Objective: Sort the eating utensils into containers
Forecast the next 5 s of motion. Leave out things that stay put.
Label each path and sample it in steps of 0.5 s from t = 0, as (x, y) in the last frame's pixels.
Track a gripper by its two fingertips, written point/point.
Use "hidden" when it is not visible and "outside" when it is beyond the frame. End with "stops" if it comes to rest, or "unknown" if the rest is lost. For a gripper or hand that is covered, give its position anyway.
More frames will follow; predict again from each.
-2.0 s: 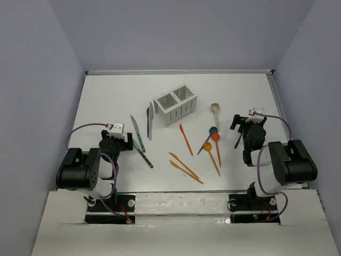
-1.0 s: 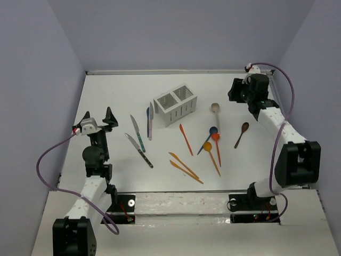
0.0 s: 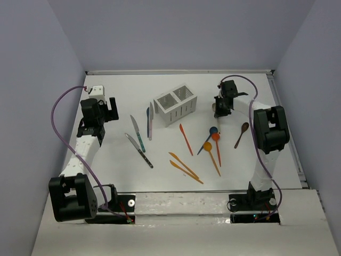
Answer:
beige spoon: (217, 117) (213, 67) (187, 72) (178, 85) (178, 91) stops
dark brown wooden spoon: (242, 134) (242, 134) (242, 134) (242, 134) (242, 134) (242, 134) (242, 134) (241, 134) (227, 91) (182, 66) (181, 85)
robot's left gripper: (96, 111)/(114, 109) (94, 113)/(112, 111) (98, 118)/(116, 117) (98, 121)/(116, 120) (102, 113)/(119, 116) (115, 109)/(127, 110) (118, 116)/(130, 117) (116, 116)/(129, 116) (112, 115)/(125, 115) (103, 114)/(118, 115) (100, 116)/(116, 116)
robot's right gripper: (216, 116)/(216, 116) (214, 73)/(214, 73) (176, 67)/(177, 66) (176, 89)/(178, 88) (178, 82)/(184, 79) (237, 91)/(244, 94) (237, 130)/(243, 133) (240, 135)/(240, 135) (226, 92)/(226, 92) (180, 70)/(180, 70) (179, 90)/(180, 89)

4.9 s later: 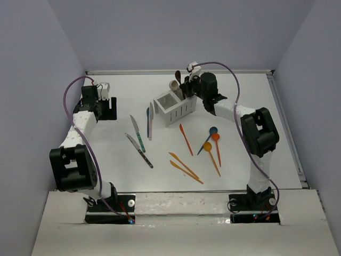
dark brown wooden spoon: (181, 84) (184, 92) stops
red-orange plastic spoon: (217, 148) (217, 148) (217, 148) (217, 148) (217, 148) (217, 148) (217, 148) (221, 133) (200, 92) (184, 78) (181, 89)
robot's left gripper: (100, 116)/(116, 116) (100, 115)/(115, 116) (100, 120)/(116, 121) (96, 122)/(113, 126) (95, 127)/(113, 131) (93, 127)/(111, 131) (90, 131)/(109, 135) (98, 122)/(116, 128) (113, 113)/(129, 119) (115, 116)/(131, 122) (114, 117)/(131, 124)
robot's right gripper: (179, 86)/(179, 86) (182, 78)/(189, 74) (209, 126)/(216, 126) (217, 137)/(224, 137) (219, 143)/(225, 144) (216, 146)/(221, 146) (214, 145)/(218, 145) (222, 138)/(222, 138) (200, 83)/(200, 83) (180, 70)/(180, 70) (181, 88)/(186, 87)

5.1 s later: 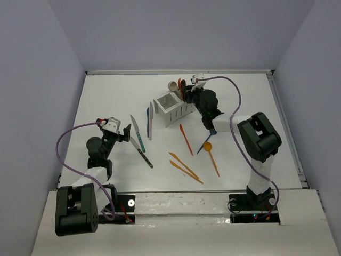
yellow-orange plastic spoon: (212, 157) (212, 157) (212, 157) (212, 158) (203, 158) (179, 74) (179, 79) (181, 89) (182, 91) stops
robot's left gripper: (113, 117)/(130, 123) (113, 118)/(130, 124) (113, 117)/(130, 124) (113, 117)/(130, 124) (113, 117)/(130, 124) (113, 117)/(130, 124) (113, 117)/(130, 124) (113, 117)/(130, 124) (113, 117)/(130, 124) (114, 117)/(131, 124) (113, 104)/(128, 111)
robot's right gripper: (182, 88)/(188, 85) (200, 96)/(208, 95) (206, 153)/(215, 152) (210, 158)/(211, 158) (203, 156)/(203, 156) (176, 70)/(176, 70) (179, 74)/(179, 74) (182, 87)/(182, 87) (182, 87)/(191, 85) (205, 126)/(215, 128) (205, 139)/(215, 141)

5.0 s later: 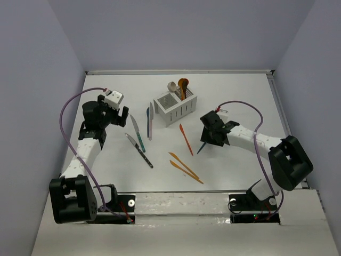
blue plastic spoon: (208, 139) (208, 139) (210, 111) (185, 75) (180, 80) (180, 87) (180, 92) stops
robot's left gripper: (113, 105)/(128, 113) (111, 110)/(127, 118) (110, 111)/(126, 119) (109, 106)/(126, 114) (109, 108)/(126, 115) (109, 108)/(126, 115) (113, 111)/(127, 117) (128, 121)/(141, 124) (131, 136)/(144, 134) (132, 133)/(144, 131) (135, 135)/(146, 134)
robot's right gripper: (205, 139)/(215, 142) (206, 137)/(208, 137) (212, 116)/(212, 116) (182, 59)/(182, 59) (177, 76)/(177, 76) (176, 88)/(182, 84) (181, 83)/(190, 78) (189, 109)/(198, 108) (194, 111)/(204, 110) (197, 115)/(207, 114) (200, 117)/(210, 116)

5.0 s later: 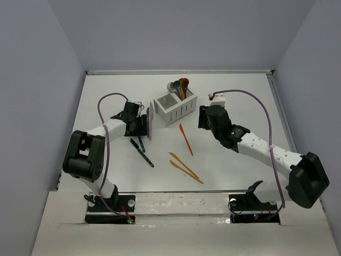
steel knife with teal handle: (139, 133) (140, 133) (142, 130) (138, 116) (137, 88) (152, 68) (168, 83) (169, 97) (172, 94) stops
steel knife with black handle: (140, 150) (140, 150) (132, 154) stops
robot's left gripper: (135, 134)/(146, 134) (138, 133)/(145, 133) (142, 130)/(143, 130) (138, 115)/(138, 115) (135, 87)/(136, 86) (153, 68)/(154, 68) (168, 86)/(169, 86) (165, 98)/(172, 100) (152, 78)/(161, 81) (77, 74)/(95, 73) (64, 109)/(82, 105)
robot's right gripper: (200, 117)/(210, 116) (204, 118)/(214, 118) (209, 116)/(220, 116) (213, 116)/(224, 117) (212, 117)/(223, 117) (208, 118)/(219, 118) (207, 117)/(218, 117) (208, 116)/(219, 116) (203, 119)/(214, 118) (141, 123)/(151, 115) (134, 158)/(141, 150)

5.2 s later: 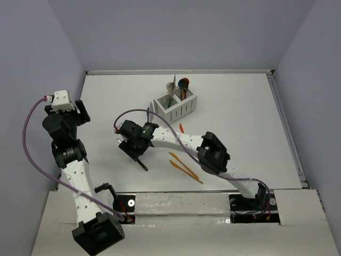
steel knife with black handle: (132, 154) (132, 154) (136, 156) (145, 163) (143, 156) (139, 145) (166, 66) (166, 83) (166, 93) stops
robot's right gripper: (134, 160)/(140, 152) (133, 161)/(139, 154) (138, 158)/(139, 157) (150, 171)/(151, 170) (148, 172)/(148, 172) (149, 160)/(149, 160) (164, 72)/(164, 72) (167, 89)/(167, 89) (164, 98)/(168, 96) (166, 101)/(175, 96) (177, 135)/(191, 128)

